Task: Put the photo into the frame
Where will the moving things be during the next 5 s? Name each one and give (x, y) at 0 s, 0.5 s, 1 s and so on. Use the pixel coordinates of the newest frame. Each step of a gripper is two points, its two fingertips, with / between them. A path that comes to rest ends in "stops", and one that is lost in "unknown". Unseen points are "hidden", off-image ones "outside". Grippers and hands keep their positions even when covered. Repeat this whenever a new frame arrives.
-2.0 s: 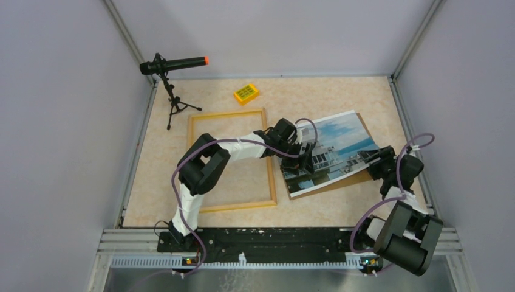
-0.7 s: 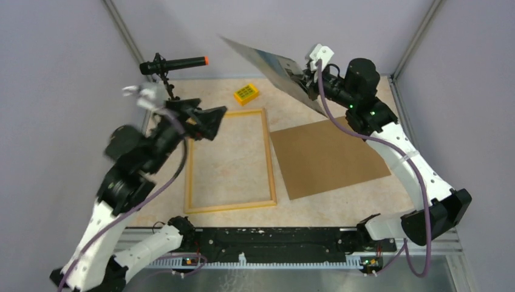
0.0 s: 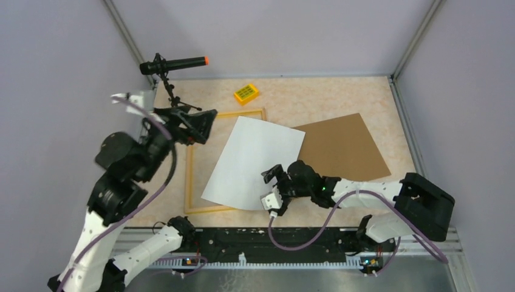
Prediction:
photo print with white back: (255, 166) (255, 166) (253, 166) (251, 166) (248, 165) (248, 162) (244, 161) (239, 160) (234, 160) (230, 158) (229, 158)
robot's left gripper: (191, 105)/(215, 108) (226, 85)/(251, 92) (223, 95)/(248, 103) (217, 101)/(242, 109) (214, 101)/(240, 108) (214, 101)/(240, 108) (217, 102)/(242, 109) stops
robot's right gripper: (269, 196)/(261, 175) (263, 211)/(269, 185) (294, 167)/(306, 174) (285, 173)/(291, 178) (283, 170)/(283, 171) (284, 153)/(284, 153) (273, 158)/(273, 158) (263, 150)/(263, 150) (260, 152)/(260, 152) (264, 154)/(264, 154) (260, 151)/(260, 151)

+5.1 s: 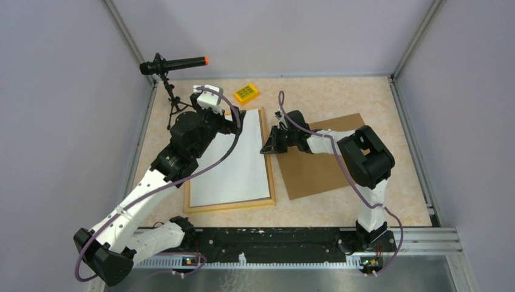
photo print with white back: (229, 157) (229, 159) (229, 159) (229, 159) (229, 159) (229, 159) (229, 159) (223, 163) (215, 166) (210, 168) (210, 168)
light wooden picture frame: (229, 160) (229, 160) (229, 160) (229, 160) (229, 160) (229, 160) (229, 160) (223, 163) (215, 167) (210, 169) (210, 169)
brown backing board: (327, 155) (327, 155) (327, 155) (327, 155) (327, 155) (327, 155) (326, 154) (314, 151) (311, 150) (316, 148) (321, 148)
robot's left gripper: (220, 103)/(244, 110) (220, 103)/(245, 111) (234, 107)/(257, 116) (290, 167)/(304, 177) (291, 162)/(306, 173) (302, 125)/(319, 134) (298, 122)/(315, 129) (297, 121)/(312, 124) (295, 121)/(310, 122) (306, 134)/(319, 132) (308, 144)/(321, 140)
robot's right gripper: (260, 152)/(260, 152) (262, 150)/(271, 150) (325, 143)/(345, 147) (376, 152)/(390, 168) (379, 158)/(391, 175) (376, 161)/(387, 178) (366, 161)/(375, 178) (354, 156)/(360, 170) (351, 148)/(355, 162) (348, 125)/(350, 138) (345, 117)/(350, 127)

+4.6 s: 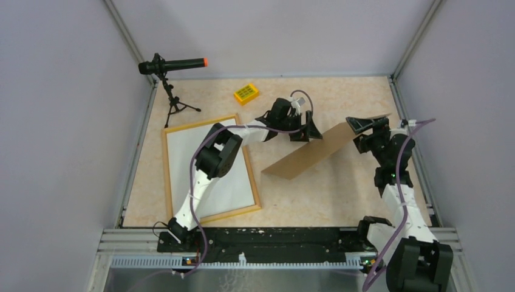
photo print with white back: (210, 168) (210, 168) (210, 168) (210, 168) (210, 168) (219, 166) (227, 162) stops
light wooden picture frame: (210, 169) (210, 169) (210, 169) (210, 169) (210, 168) (219, 166) (227, 162) stops
brown backing board: (320, 148) (321, 148) (324, 149) (326, 152) (327, 154) (326, 156) (326, 156) (325, 156) (325, 158) (325, 159) (319, 158)
robot's left gripper: (309, 141)/(322, 138) (306, 145)/(320, 142) (287, 132)/(304, 136) (248, 166)/(268, 168) (245, 164)/(265, 162) (255, 156)/(275, 154) (274, 138)/(293, 140) (328, 133)/(350, 149) (333, 143)/(345, 153) (339, 151)/(342, 153) (338, 149)/(338, 149)
robot's right gripper: (348, 118)/(350, 131) (345, 118)/(352, 128) (349, 118)/(358, 126) (347, 115)/(357, 122) (347, 115)/(357, 122) (346, 116)/(355, 122) (345, 116)/(355, 122) (344, 120)/(354, 126) (344, 121)/(354, 128) (346, 122)/(356, 129) (363, 93)/(384, 107)

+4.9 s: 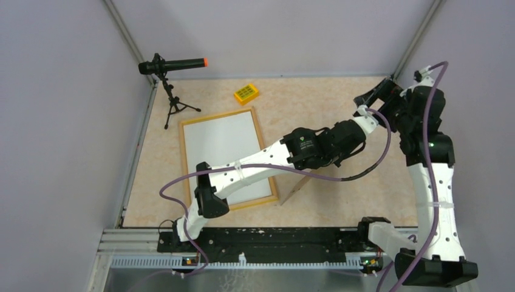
photo print with white back: (227, 162) (227, 162) (227, 162) (227, 162) (227, 162) (227, 162) (228, 162) (245, 162) (257, 163) (262, 164) (263, 164)
light wooden picture frame: (227, 162) (227, 162) (227, 162) (227, 162) (227, 162) (227, 162) (228, 162) (245, 162) (257, 163) (262, 164) (263, 164)
brown backing board: (322, 160) (304, 147) (267, 133) (235, 137) (217, 145) (215, 148) (218, 152) (233, 156) (249, 159) (256, 159) (258, 158)
robot's left gripper: (338, 149)/(338, 149) (320, 136)/(320, 136) (249, 114)/(249, 114) (212, 127)/(212, 127) (196, 138)/(196, 138) (196, 141)/(196, 141) (200, 142)/(200, 142) (213, 143)/(213, 143) (230, 145)/(230, 145) (235, 140)/(235, 140) (235, 145)/(235, 145)
robot's right gripper: (356, 99)/(377, 112) (392, 93)/(416, 109) (353, 117)/(373, 129) (292, 152)/(307, 153) (265, 164)/(275, 162) (264, 164)/(270, 163) (266, 165)/(271, 164) (283, 167)/(285, 167) (299, 172)/(301, 172) (303, 174)/(305, 174) (305, 159)/(317, 160)

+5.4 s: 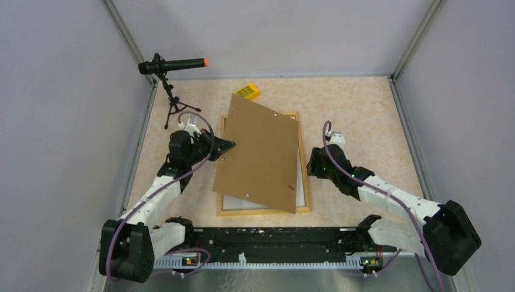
robot's right gripper: (309, 165)/(320, 166) (304, 164)/(318, 166) (302, 164)/(314, 168) (297, 166)/(307, 170) (293, 165)/(303, 169) (294, 165)/(304, 169) (303, 164)/(312, 169) (300, 164)/(307, 169) stops

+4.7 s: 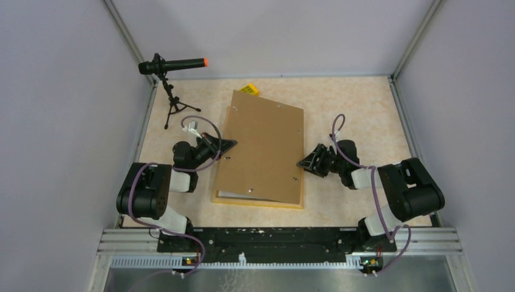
robot's left gripper: (236, 141)/(236, 141) (233, 144)/(233, 144) (234, 143)/(234, 143) (235, 144)/(235, 144) (230, 144)/(236, 137) (230, 150)/(241, 143) (229, 151)/(247, 147) (225, 154)/(245, 153) (214, 149)/(235, 149) (219, 172)/(236, 165) (223, 163)/(241, 158)

